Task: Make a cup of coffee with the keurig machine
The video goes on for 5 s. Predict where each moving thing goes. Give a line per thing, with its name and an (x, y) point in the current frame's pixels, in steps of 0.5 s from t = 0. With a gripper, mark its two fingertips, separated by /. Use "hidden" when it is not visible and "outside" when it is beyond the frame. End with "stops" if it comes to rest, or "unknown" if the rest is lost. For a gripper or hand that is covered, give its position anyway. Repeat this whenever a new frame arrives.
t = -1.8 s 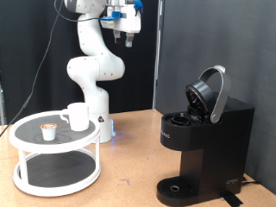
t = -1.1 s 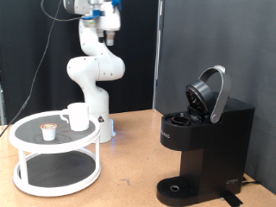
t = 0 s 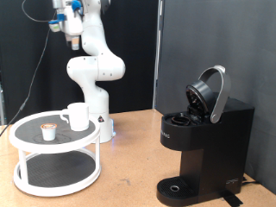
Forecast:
gripper: (70, 47)/(74, 49) (60, 51)/(62, 54) (56, 52)/(58, 55) (57, 55)/(60, 59) (56, 58)/(59, 62) (55, 67)/(58, 71) (48, 81)/(50, 86) (45, 91)/(46, 97) (48, 93)/(51, 100) (50, 101)/(54, 108) (51, 110)/(54, 117)

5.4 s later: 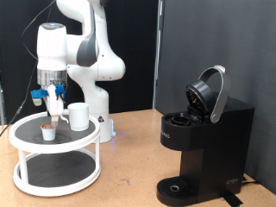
gripper: (51, 116)/(54, 124) (54, 121)/(58, 129) (58, 124)/(63, 132) (62, 127)/(63, 129) (65, 116)/(65, 116) (60, 108)/(60, 108) (58, 105)/(58, 105) (55, 102)/(56, 104) (50, 100)/(53, 106) (48, 105)/(51, 113) (45, 118)/(49, 126)

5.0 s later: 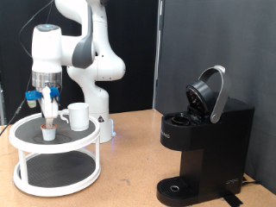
white coffee pod with orange top: (49, 132) (49, 132) (49, 131) (50, 130) (54, 118) (61, 105) (80, 95) (99, 91) (116, 89) (124, 88) (148, 81)
gripper: (45, 118)/(49, 126) (45, 125)/(49, 134) (48, 126)/(52, 135) (50, 129)/(52, 133) (58, 115)/(60, 119) (60, 104)/(62, 108) (82, 93)/(84, 95) (94, 89)/(96, 90) (116, 87)/(119, 89) (124, 86)/(126, 88) (147, 79)/(151, 80)

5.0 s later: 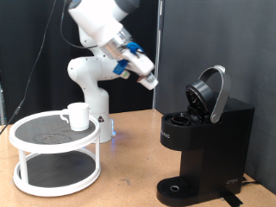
white coffee pod with orange top: (148, 81) (168, 80) (170, 85) (173, 100) (176, 111) (179, 117) (181, 120) stops
gripper: (147, 79)/(151, 80) (167, 78)/(171, 79) (169, 82)/(173, 84) (172, 97)/(176, 99) (176, 108)/(180, 111) (178, 113)/(182, 116) (179, 109)/(188, 114) (172, 96)/(182, 100) (175, 85)/(183, 87) (171, 64)/(178, 65) (174, 58)/(183, 60)

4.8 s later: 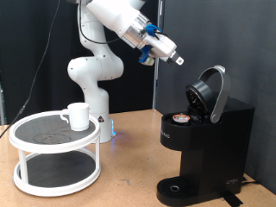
black Keurig lid with silver handle: (208, 94) (208, 94) (208, 94) (208, 94) (208, 94) (208, 94) (206, 94) (203, 95) (198, 102) (193, 109) (190, 113)
gripper: (172, 63)/(180, 63) (184, 54)/(194, 55) (202, 49)/(217, 51) (222, 52)/(238, 52) (223, 60)/(240, 61) (222, 62)/(235, 64) (222, 68)/(224, 68) (211, 66)/(211, 66) (187, 74)/(187, 74) (169, 93)/(169, 93) (164, 112)/(164, 112)

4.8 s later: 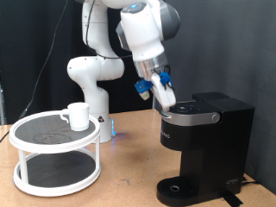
gripper: (165, 108)/(165, 108) (162, 116)/(162, 116) (165, 114)/(165, 114) (166, 106)/(166, 106) (159, 101)/(159, 101) (143, 100)/(143, 100) (138, 99)/(138, 99) (126, 89)/(126, 89) (107, 82)/(107, 82) (101, 80)/(101, 80) (82, 75)/(82, 75)

